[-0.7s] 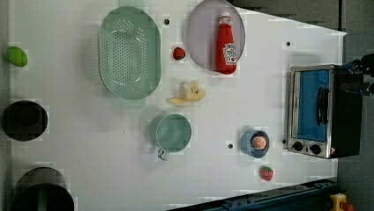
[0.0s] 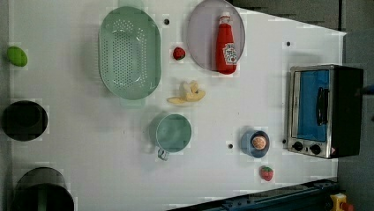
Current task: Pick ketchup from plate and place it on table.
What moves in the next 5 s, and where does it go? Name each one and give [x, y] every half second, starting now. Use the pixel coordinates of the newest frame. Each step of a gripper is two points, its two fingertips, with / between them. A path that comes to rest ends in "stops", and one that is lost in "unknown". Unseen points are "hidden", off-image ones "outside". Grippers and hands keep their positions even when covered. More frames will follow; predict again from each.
red ketchup bottle: [226, 46] [226, 46] [226, 46] [226, 46] [225, 44] [225, 38] [253, 35] [296, 42] [327, 66] [297, 80] [268, 93]
black robot gripper: [363, 90]/[367, 92] [316, 78]/[321, 80] [270, 67]/[275, 68] [227, 56]/[233, 58] [218, 56]/[224, 58] [217, 54]/[223, 56] [242, 52]/[248, 54] [281, 59]/[287, 61] [309, 85]/[315, 87] [284, 94]/[290, 96] [260, 103]/[266, 106]

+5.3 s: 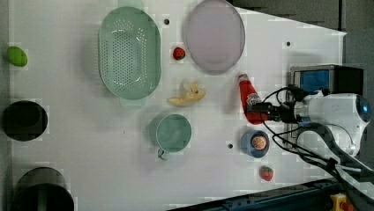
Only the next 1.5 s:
red ketchup bottle: [252, 101] [249, 102] [246, 102] [244, 103]
black robot gripper: [246, 108]/[252, 111] [283, 101]/[287, 111] [320, 93]/[322, 111] [352, 87]/[354, 111]

